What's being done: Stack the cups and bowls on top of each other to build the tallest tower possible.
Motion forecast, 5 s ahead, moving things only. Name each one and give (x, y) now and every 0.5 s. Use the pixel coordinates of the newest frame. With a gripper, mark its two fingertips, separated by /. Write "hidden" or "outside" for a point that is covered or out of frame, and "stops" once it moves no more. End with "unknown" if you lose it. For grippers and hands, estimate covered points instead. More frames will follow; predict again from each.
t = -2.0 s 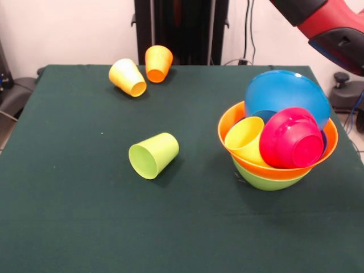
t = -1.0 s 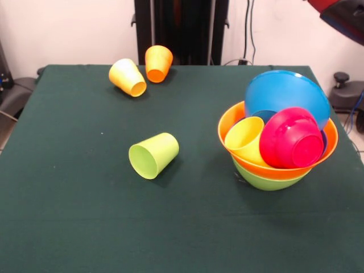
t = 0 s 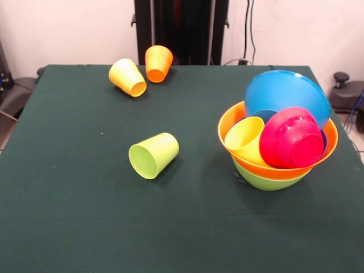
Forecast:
shallow red-orange bowl: hidden hidden hidden (363, 213) (362, 210) (363, 212) (354, 195) (333, 183) (328, 173) (339, 157) (344, 139)

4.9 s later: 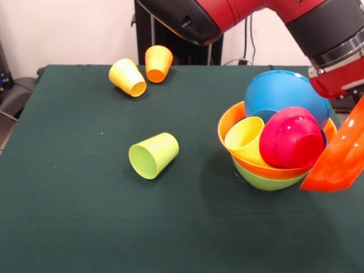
green cup: (154, 155) (154, 155) (154, 155) (147, 126) (177, 95) (244, 77) (307, 97) hidden hidden hidden hidden
yellow cup: (250, 143) (243, 138) (217, 142) (161, 174) (131, 193) stops
small pink bowl: (291, 139) (283, 126) (244, 123) (133, 219) (74, 272) hidden hidden hidden hidden hidden hidden
blue bowl: (287, 104) (272, 96) (251, 97) (148, 131) (81, 166) (63, 188) (60, 189) stops
shallow purple bowl: (279, 139) (269, 129) hidden (219, 180) (224, 187) (227, 195) (215, 185) (208, 177) (204, 175) (203, 176) (204, 179)
large orange bowl: (278, 138) (268, 130) (247, 130) (230, 160) (228, 183) (232, 189) (219, 178) (214, 168) (215, 168) (215, 170) (214, 173)
green bowl: (271, 161) (265, 155) (252, 153) (240, 167) (236, 180) (240, 183) (234, 175) (230, 171) (234, 173) (237, 179) (239, 183)
shallow red-orange bowl: (348, 142) (331, 128) (309, 125) (318, 122) (333, 120) (340, 125) (317, 131) (300, 136) (288, 138) (299, 139) (313, 132)
gripper: outside outside (346, 106)/(346, 106) (350, 104)/(350, 104) outside outside (357, 117)/(357, 117) (343, 118)/(343, 118) (331, 118)/(331, 118) (348, 121)/(348, 121) outside

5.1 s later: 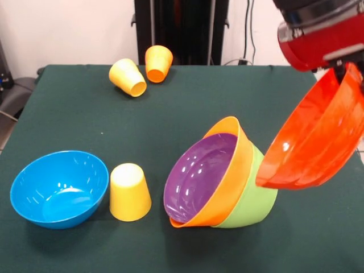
shallow red-orange bowl: (316, 130) (321, 85) (305, 43) (287, 21) (259, 20) (206, 61) (145, 157) (129, 210) (159, 177) (155, 141) (154, 129)
gripper: outside outside outside outside outside (271, 12)/(271, 12) (210, 115)/(210, 115) (181, 178)/(181, 178) (206, 157)/(206, 157) (212, 111)/(212, 111) (209, 100)/(209, 100)

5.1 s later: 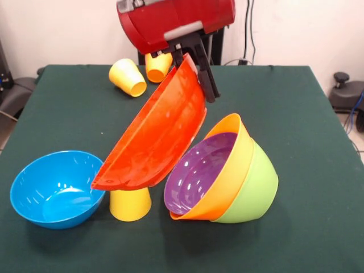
shallow purple bowl: (204, 176) (204, 176) (204, 176) (206, 177) (221, 189) (222, 197) (213, 188) (216, 175) (216, 158) (260, 139) (310, 162)
large orange bowl: (215, 169) (215, 169) (215, 169) (216, 171) (229, 185) (228, 189) (220, 181) (224, 172) (229, 160) (257, 144) (289, 166)
green bowl: (241, 181) (241, 181) (241, 181) (241, 181) (243, 187) (237, 186) (236, 184) (243, 180) (247, 176) (242, 169) (244, 182)
shallow red-orange bowl: (154, 127) (161, 129) (171, 137) (197, 159) (232, 177) (220, 179) (201, 173) (204, 165) (212, 148) (257, 132) (310, 154)
gripper: (208, 101)/(208, 101) (210, 107)/(210, 107) (216, 117)/(216, 117) (244, 141)/(244, 141) (279, 158)/(279, 158) (264, 162)/(264, 162) (242, 161)/(242, 161) (253, 155)/(229, 159) (259, 148)/(236, 152) (294, 138)/(271, 142) (362, 137)/(338, 140)

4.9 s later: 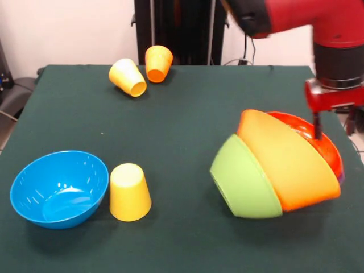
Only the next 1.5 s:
shallow purple bowl: (299, 157) (354, 183) (351, 182) (355, 182)
large orange bowl: (287, 162) (301, 185) (300, 192) (288, 206)
green bowl: (247, 179) (233, 193) (202, 214) (186, 219)
shallow red-orange bowl: (299, 149) (353, 175) (350, 175) (354, 174)
gripper: (353, 135)/(328, 139) outside/(354, 158) (331, 196)/(303, 192) (284, 224)/(256, 218)

